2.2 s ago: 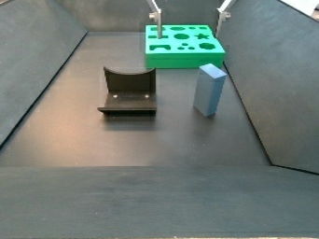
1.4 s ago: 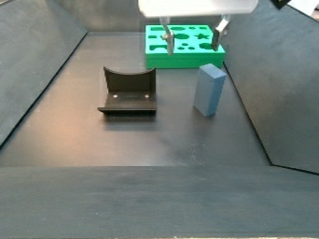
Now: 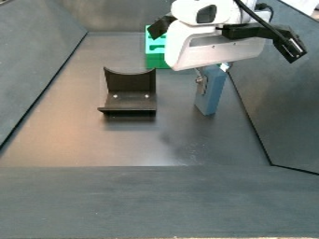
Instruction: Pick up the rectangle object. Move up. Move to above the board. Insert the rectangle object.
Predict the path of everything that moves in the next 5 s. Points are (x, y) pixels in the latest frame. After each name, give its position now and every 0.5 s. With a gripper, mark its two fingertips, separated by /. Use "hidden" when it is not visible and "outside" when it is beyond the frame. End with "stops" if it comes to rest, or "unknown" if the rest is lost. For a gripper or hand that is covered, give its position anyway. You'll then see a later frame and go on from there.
blue rectangular block: (210, 89) (211, 83) (211, 77) (211, 63) (207, 39) (201, 19) (195, 6) hidden hidden hidden hidden
gripper: (201, 92)/(214, 89) (200, 90)/(214, 87) (200, 85)/(214, 82) (203, 67)/(218, 64) (195, 42)/(211, 41) (189, 10)/(207, 10) outside outside outside outside outside

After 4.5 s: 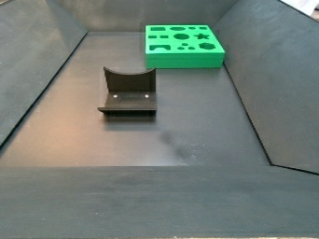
blue rectangular block: hidden hidden hidden hidden hidden (182, 1) (179, 3) (170, 5) (169, 10) (162, 11) (159, 13)
gripper: outside outside outside outside outside outside outside outside (168, 6)/(169, 11) (161, 10)/(162, 15) (156, 10)/(157, 15)

